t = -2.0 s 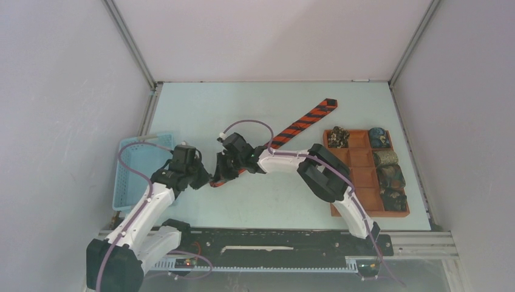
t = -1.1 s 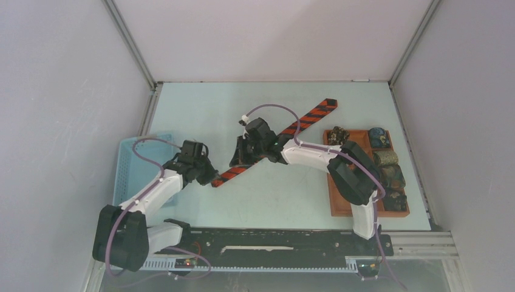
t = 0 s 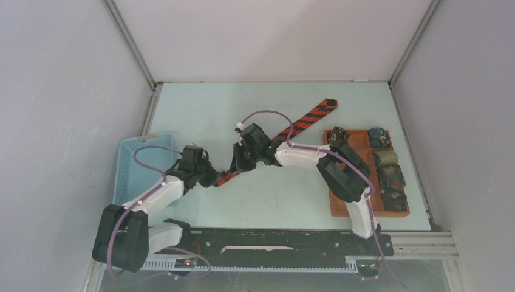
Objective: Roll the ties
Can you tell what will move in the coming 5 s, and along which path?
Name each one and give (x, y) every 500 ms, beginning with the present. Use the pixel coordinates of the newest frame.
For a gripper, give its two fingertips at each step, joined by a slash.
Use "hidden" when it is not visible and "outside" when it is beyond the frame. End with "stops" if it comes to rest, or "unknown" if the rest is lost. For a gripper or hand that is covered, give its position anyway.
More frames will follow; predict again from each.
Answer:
robot's left gripper: (222, 177)/(222, 177) (222, 177)/(222, 177) (222, 177)/(223, 177) (213, 178)/(217, 174) (209, 187)/(213, 182) (210, 188)/(215, 182) (209, 186)/(217, 179) (211, 187)/(217, 181) (216, 184)/(217, 183) stops

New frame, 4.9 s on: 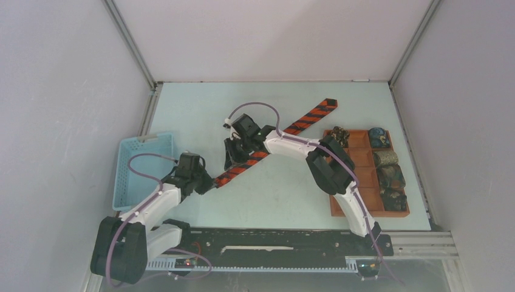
robot's left gripper: (216, 183)/(216, 183) (214, 182)/(214, 182) (212, 181)/(212, 181) (211, 178)/(211, 178) (211, 176)/(211, 176) (216, 172)/(216, 172) (219, 172)/(219, 172) (219, 174)/(224, 170) (222, 169)/(226, 166) (223, 171)/(223, 171) (222, 172)/(222, 172)
robot's right gripper: (226, 169)/(228, 169) (224, 174)/(224, 174) (223, 176)/(223, 176) (220, 178)/(220, 178) (216, 177)/(216, 177) (219, 174)/(219, 174) (225, 174)/(225, 174) (236, 166)/(236, 166) (236, 168)/(236, 168) (231, 164)/(231, 164) (226, 166)/(226, 166)

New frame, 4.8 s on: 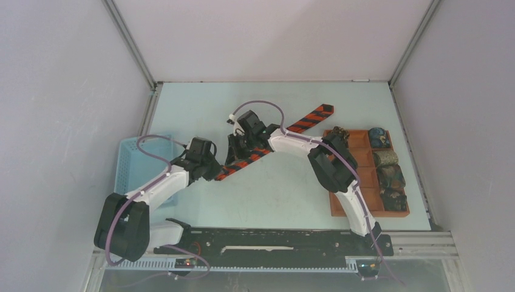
robot's left gripper: (222, 171)/(222, 171) (219, 171)/(221, 170) (215, 173)/(215, 173) (212, 174)/(213, 173) (209, 177)/(212, 175) (208, 179)/(215, 173) (211, 179)/(217, 173) (213, 178)/(219, 173) (214, 179)/(220, 174) (216, 179)/(221, 174) (220, 175)/(220, 175)

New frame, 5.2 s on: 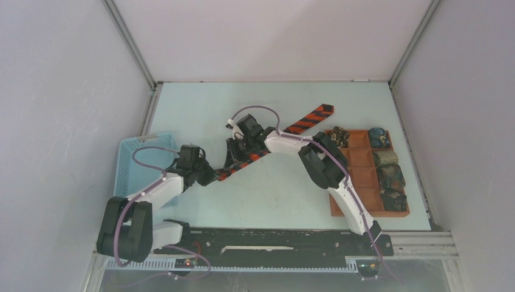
robot's left gripper: (219, 176)/(219, 176) (214, 178)/(214, 178) (211, 177)/(211, 177) (209, 179)/(209, 179) (209, 179)/(209, 179) (209, 176)/(209, 176) (213, 174)/(213, 174) (216, 173)/(216, 173) (218, 172)/(221, 171) (220, 171)/(227, 168) (221, 168)/(231, 163)
robot's right gripper: (226, 168)/(227, 168) (226, 174)/(227, 173) (223, 177)/(224, 176) (222, 176)/(223, 176) (217, 177)/(217, 177) (215, 176)/(215, 176) (215, 176)/(216, 176) (224, 178)/(224, 178) (236, 167)/(236, 167) stops

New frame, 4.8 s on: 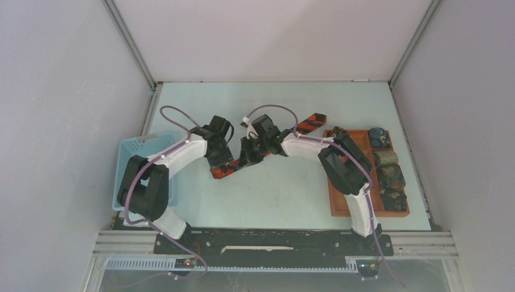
robot's left gripper: (221, 168)/(230, 164) (220, 167)/(231, 162) (213, 165)/(226, 158) (191, 175)/(205, 166) (191, 178)/(206, 169) (196, 175)/(210, 166) (202, 178)/(215, 170) (209, 174)/(221, 166) (215, 177)/(224, 170) (220, 172)/(222, 170) (217, 172)/(219, 171)
robot's right gripper: (238, 167)/(238, 167) (237, 165)/(237, 165) (231, 160)/(232, 160) (217, 163)/(218, 163) (219, 168)/(219, 168) (222, 168)/(222, 168) (225, 168)/(226, 168) stops

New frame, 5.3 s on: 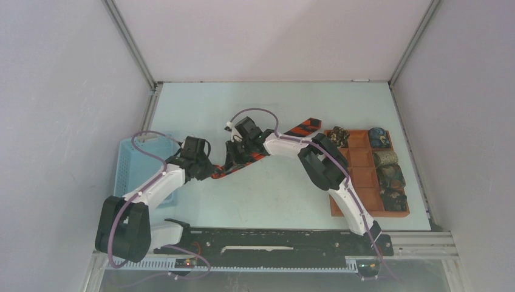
robot's left gripper: (212, 173)/(214, 172) (207, 175)/(209, 174) (205, 176)/(207, 175) (203, 176)/(205, 175) (203, 174)/(206, 174) (207, 171)/(209, 171) (210, 172)/(212, 173) (212, 172)/(218, 173) (216, 170)/(224, 171) (217, 164)/(232, 166) (204, 158)/(223, 156)
robot's right gripper: (224, 171)/(225, 171) (219, 170)/(219, 170) (212, 177)/(212, 177) (229, 176)/(229, 176) (241, 160)/(241, 160) (248, 161)/(248, 161) (250, 161)/(250, 161) (251, 162)/(251, 162) (251, 160)/(251, 160) (250, 161)/(250, 161) (246, 161)/(246, 161)

